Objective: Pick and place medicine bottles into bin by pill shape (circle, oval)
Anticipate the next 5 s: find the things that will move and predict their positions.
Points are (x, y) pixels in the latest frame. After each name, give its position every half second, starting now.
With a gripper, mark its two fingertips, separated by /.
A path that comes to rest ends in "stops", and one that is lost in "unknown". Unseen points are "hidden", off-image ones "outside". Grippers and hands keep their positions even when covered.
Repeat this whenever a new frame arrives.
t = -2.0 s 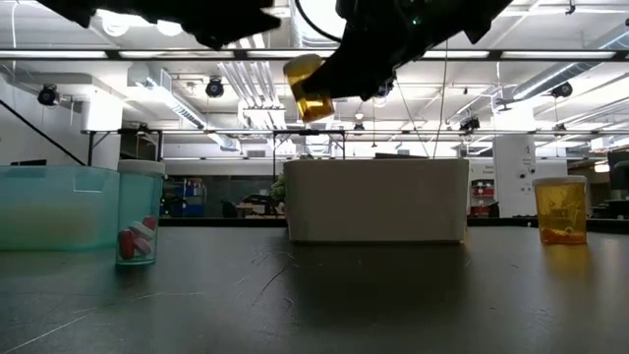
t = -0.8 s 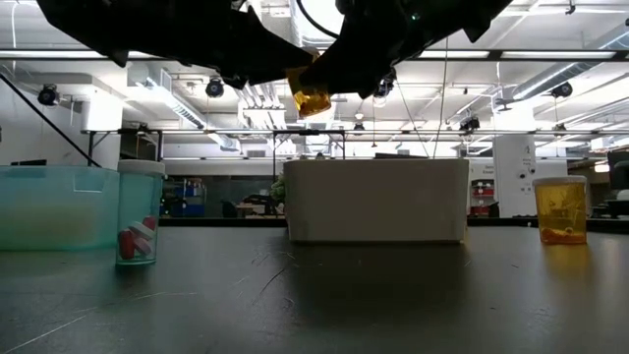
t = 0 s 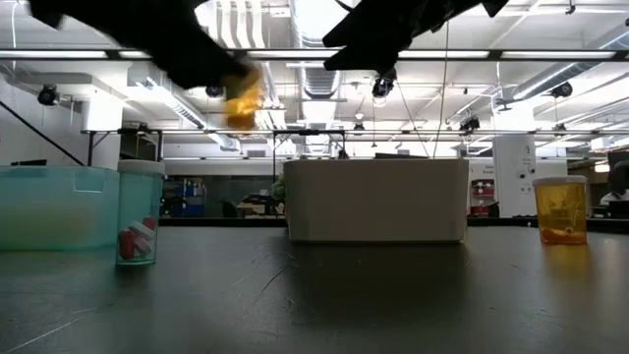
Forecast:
amber pill bottle with white cap: (244, 96) (129, 129) (128, 181) hidden hidden hidden hidden hidden hidden hidden hidden
left gripper: (248, 72)/(242, 79) (143, 105)/(137, 106) (139, 160)/(141, 161) (127, 176)/(141, 175) (133, 173)/(149, 171) (150, 155)/(162, 153) (161, 100)/(176, 115) (172, 44)/(190, 78) (182, 0)/(202, 46) (197, 8)/(210, 38) (228, 38)/(222, 29)
right gripper: (322, 41)/(323, 65) (307, 57)/(311, 77) (306, 60)/(311, 78) (306, 60)/(310, 78) (306, 61)/(310, 78) (307, 62)/(311, 80) (353, 97)/(362, 107) (399, 131)/(413, 135) (436, 166)/(456, 165) (440, 194)/(466, 199) (441, 200)/(464, 205)

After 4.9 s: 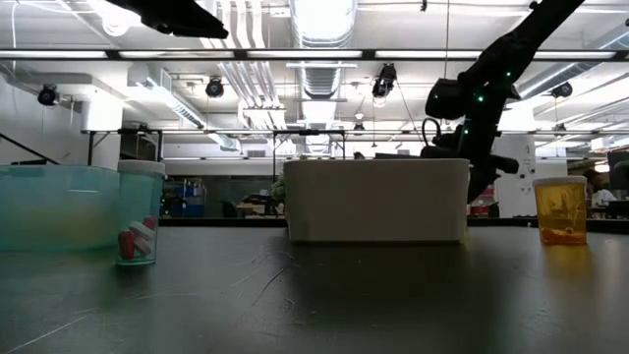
slim amber pill bottle: hidden hidden hidden (405, 99) (399, 124) (390, 157) hidden hidden hidden hidden hidden
left gripper: (228, 34)/(222, 25) (228, 50)/(222, 45) (212, 35)/(238, 38) (197, 21)/(253, 30) (199, 8)/(257, 19) (212, 0)/(255, 8) (213, 0)/(256, 8) (214, 0)/(257, 8) (191, 17)/(258, 27) (241, 22)/(259, 71) (188, 74)/(198, 56)
right gripper: (439, 201)/(465, 206) (447, 199)/(460, 202) (427, 148)/(442, 154) (408, 98)/(424, 106) (393, 105)/(407, 112) (382, 145)/(393, 149) (375, 160)/(388, 164) (368, 176)/(383, 178) (356, 126)/(363, 131) (327, 75)/(329, 84) (318, 63)/(320, 74)

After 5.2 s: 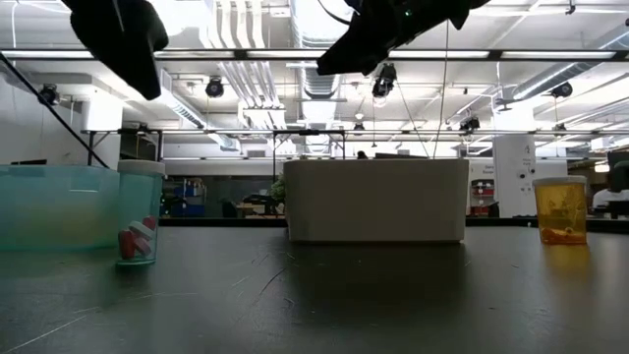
teal bottle with red and white pills: (139, 212) (139, 212) (139, 212) (153, 185) (218, 127) (318, 84) (352, 134) (361, 163) (259, 132) (123, 88) hidden
left gripper: (154, 99)/(167, 43) (143, 160)/(173, 169) (146, 185)/(168, 187) (161, 161)/(175, 158) (223, 105)/(232, 98) (318, 72)/(326, 66) (355, 126)/(363, 120) (366, 154)/(374, 148) (265, 122)/(272, 118) (120, 91)/(126, 88) (72, 151)/(81, 148)
right gripper: (316, 62)/(318, 74) (324, 70)/(325, 80) (324, 70)/(325, 80) (335, 79)/(335, 89) (361, 87)/(361, 96) (395, 87)/(398, 92) (404, 99)/(407, 104) (406, 107)/(409, 111) (403, 105)/(404, 111) (395, 98)/(394, 107) (385, 84)/(386, 95)

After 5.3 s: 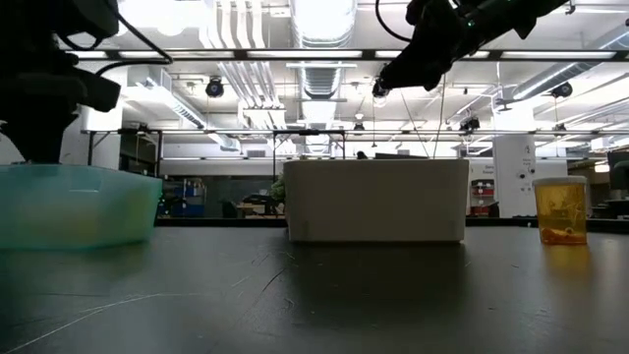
amber bottle with orange pills: (561, 210) (561, 210) (561, 210) (561, 210) (561, 210) (561, 210) (561, 210) (561, 210) (561, 210) (562, 202) (514, 117)
left gripper: (43, 187)/(53, 185) (47, 184)/(58, 182) (58, 173)/(68, 171) (148, 107)/(154, 102) (228, 56)/(234, 51) (237, 53)/(242, 47) (241, 48)/(246, 41) (244, 44)/(249, 38) (245, 42)/(250, 36) (245, 44)/(250, 38) (241, 49)/(247, 43)
right gripper: (378, 76)/(380, 88) (378, 76)/(380, 88) (378, 76)/(380, 88) (387, 83)/(392, 99) (426, 90)/(439, 113) (497, 107)/(522, 130) (539, 148)/(584, 163) (523, 162)/(569, 177) (534, 197)/(585, 209) (538, 194)/(587, 192) (496, 109)/(534, 102)

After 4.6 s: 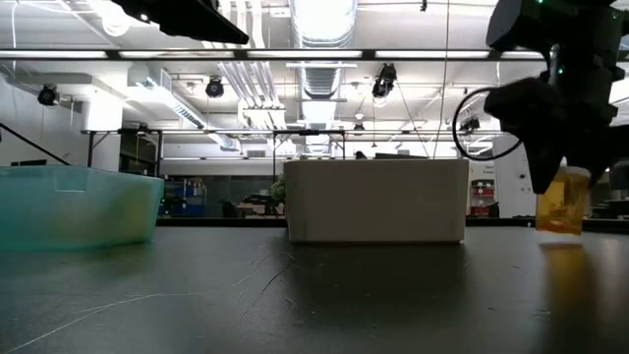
amber bottle with orange pills: (562, 201) (487, 104) (366, 57) (304, 77) (264, 86) (258, 82) (261, 64) (267, 20) (269, 2) (268, 1) (271, 11)
left gripper: (245, 44)/(250, 38) (241, 57)/(247, 51) (242, 90)/(247, 87) (240, 95)/(244, 107) (245, 91)/(243, 112) (256, 84)/(245, 102) (259, 69)/(248, 82) (265, 20)/(255, 34) (267, 0)/(258, 13) stops
right gripper: (539, 194)/(588, 189) (471, 95)/(507, 92) (357, 43)/(389, 57) (297, 60)/(330, 77) (257, 68)/(292, 86) (253, 58)/(289, 79) (263, 40)/(292, 60) (284, 11)/(297, 22) (290, 0)/(297, 5) (286, 0)/(293, 3) (284, 8)/(292, 11)

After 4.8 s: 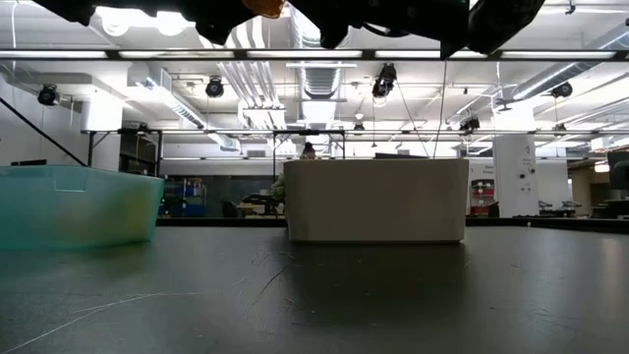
amber bottle with orange pills: (267, 1) (277, 26) (286, 50) (295, 75) (294, 72) (292, 79) (215, 85) (167, 112) (130, 143) (94, 175) (87, 189)
left gripper: (265, 0)/(259, 8) (268, 4)/(267, 17) (270, 7)/(274, 27) (272, 11)/(281, 36) (290, 42)/(284, 62) (292, 55)/(283, 73) (216, 59)/(209, 75) (169, 87)/(168, 98) (134, 121)/(139, 127) (99, 155)/(110, 155) (88, 160)/(98, 152)
right gripper: (283, 0)/(291, 1) (286, 20)/(293, 26) (289, 39)/(295, 51) (292, 59)/(298, 76) (291, 57)/(298, 74) (290, 63)/(298, 80) (295, 58)/(295, 82) (294, 56)/(295, 83) stops

